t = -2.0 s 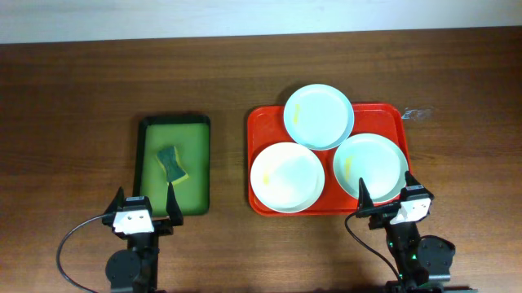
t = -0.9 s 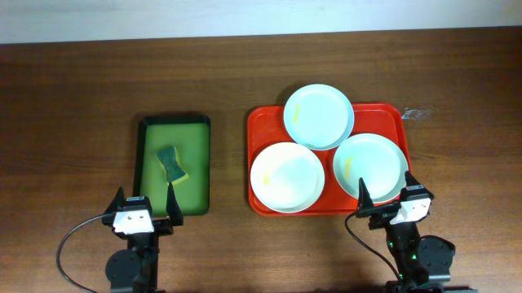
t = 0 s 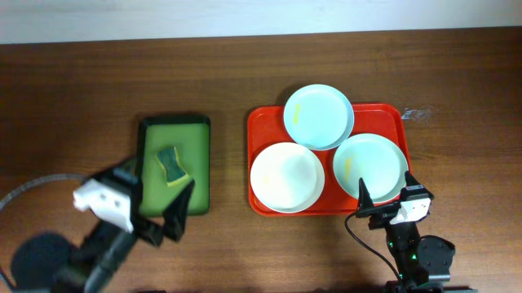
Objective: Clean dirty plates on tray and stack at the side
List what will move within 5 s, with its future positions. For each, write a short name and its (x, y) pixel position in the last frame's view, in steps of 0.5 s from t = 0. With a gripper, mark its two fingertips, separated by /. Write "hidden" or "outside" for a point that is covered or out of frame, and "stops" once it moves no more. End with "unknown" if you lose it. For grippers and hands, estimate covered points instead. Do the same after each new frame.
green and yellow sponge: (172, 165) (172, 165) (171, 167) (171, 170) (173, 167) (179, 156) (185, 146) (260, 150) (287, 175) stops
robot's left gripper: (138, 161)/(189, 184) (139, 141)/(179, 132) (160, 163)/(178, 154) (166, 180)/(180, 173) (171, 184)/(175, 182) (170, 175)/(170, 175) (169, 153)/(169, 153) (257, 146)/(257, 146) (264, 177)/(295, 175) (180, 157)/(218, 147) (192, 171)/(230, 162)
robot's right gripper: (361, 178)/(405, 171) (361, 178)/(405, 171) (361, 178)/(405, 171) (361, 178)/(405, 171) (361, 178)/(405, 171) (361, 178)/(405, 171) (361, 178)/(405, 171) (361, 178)/(405, 171) (361, 178)/(405, 171) (346, 185)/(386, 171) (335, 152)/(374, 140)

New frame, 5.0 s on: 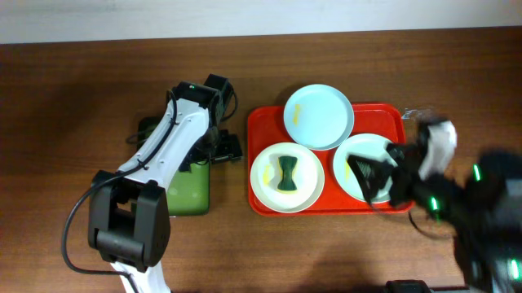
green and yellow sponge: (287, 173) (287, 173) (287, 173) (286, 173) (285, 175) (272, 167) (256, 156) (212, 147) (191, 144) stops
white plate: (287, 177) (287, 177) (287, 177) (286, 177) (285, 177) (287, 176) (288, 174) (304, 145) (317, 131) (404, 120) (439, 124)
robot's left gripper: (192, 171)/(230, 162) (227, 164)/(257, 164) (230, 163)/(257, 164) (269, 169)/(279, 170) (285, 174)/(290, 175) (264, 163)/(264, 163) (252, 174)/(252, 174) (202, 143)/(202, 143) (188, 143)/(188, 143) stops
robot's right gripper: (335, 152)/(374, 140) (318, 162)/(332, 164) (322, 170)/(331, 170) (322, 171)/(323, 171) (322, 171)/(322, 171) (321, 171)/(322, 171) (321, 172)/(321, 172) (336, 132)/(336, 132) (325, 110)/(326, 110) (453, 115)/(453, 115) (465, 117)/(478, 131)

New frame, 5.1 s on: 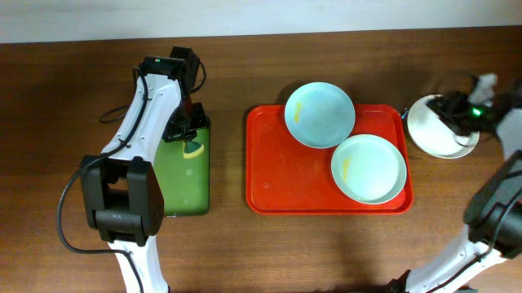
green and yellow sponge: (192, 142) (192, 142) (192, 141) (193, 140) (185, 145) (204, 148) (229, 150) (254, 152) (213, 142) (183, 142) (179, 144)
light blue plate: (320, 115) (320, 115) (297, 127) (285, 153) (283, 156) (281, 156) (279, 156) (277, 156) (291, 140) (318, 112) (334, 119)
robot's left gripper: (188, 140)/(188, 140) (189, 140)/(189, 140) (190, 140)/(190, 140) (191, 138)/(191, 138) (180, 159)/(180, 159) (260, 149)/(260, 149) (255, 158)/(255, 158) (268, 147)/(268, 147) (219, 133)/(219, 133) (173, 140)/(173, 140) (173, 142)/(173, 142)
robot's right gripper: (431, 98)/(445, 110) (354, 112)/(369, 115) (320, 140)/(322, 140) (322, 154)/(322, 154) (319, 154)/(319, 154) (317, 154)/(317, 154) (315, 156)/(315, 156) (315, 156)/(315, 156) (322, 144)/(322, 144) (327, 98)/(327, 98) (359, 108)/(359, 108)

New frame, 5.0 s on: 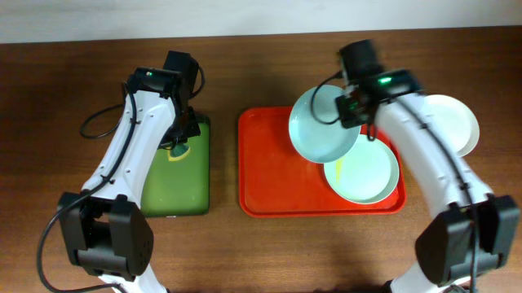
green and yellow sponge: (179, 144) (179, 143) (179, 142) (181, 145) (181, 146) (198, 148) (183, 165) (186, 157) (220, 159) (253, 162) (266, 157)
light blue plate: (325, 124) (396, 113) (442, 124) stops
pale green plate: (361, 169) (361, 169) (361, 169) (360, 170) (336, 172) (304, 161) (294, 159) (293, 159) (288, 164) (282, 169) (280, 171)
robot's left gripper: (173, 142)/(173, 142) (173, 142)/(173, 142) (173, 140)/(173, 140) (175, 144)/(175, 144) (177, 144)/(177, 144) (192, 149)/(192, 149) (180, 165)/(180, 165) (184, 149)/(184, 149) (256, 149)/(256, 149) (253, 165)/(253, 165) (272, 173)/(272, 173)
robot's right gripper: (355, 109)/(355, 109) (484, 141)/(486, 142) (404, 129)/(418, 136) (373, 159)/(400, 158) (355, 173)/(381, 177) (335, 165)/(336, 165) (331, 163)/(331, 163) (329, 161)/(330, 161) (319, 166)/(319, 166) stops

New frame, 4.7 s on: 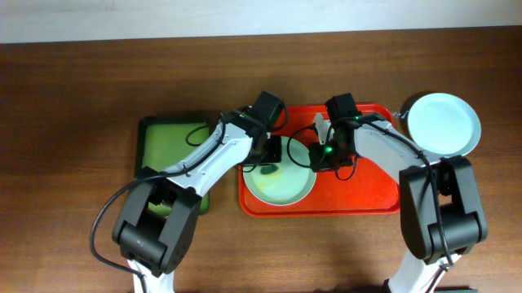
green and yellow sponge: (268, 164) (264, 151) (173, 173) (170, 173) stops
pale green plate: (280, 171) (280, 171) (280, 171) (318, 137) (372, 111) (461, 116) (444, 124) stops
robot's left gripper: (266, 158)/(266, 158) (245, 166)/(245, 166) (170, 166)/(171, 166) (164, 149)/(200, 135) (164, 149)/(200, 135) (164, 149)/(200, 135) (164, 149)/(200, 135) (164, 148)/(200, 134) (164, 148)/(200, 134) (164, 148)/(200, 134) (147, 140)/(188, 126)
robot's right gripper: (316, 166)/(317, 166) (316, 167)/(316, 167) (316, 167)/(317, 167) (360, 120)/(360, 120) (378, 99)/(378, 99) (508, 127)/(512, 131) (403, 149)/(441, 167) (346, 186)/(385, 174) (344, 187)/(385, 170) (364, 178)/(409, 172) (364, 178)/(410, 172)

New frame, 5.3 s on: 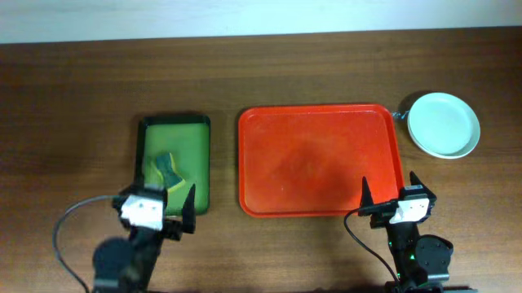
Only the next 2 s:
robot's left gripper: (147, 174)/(192, 182) (137, 187)/(179, 184) (128, 188)/(172, 184) stops

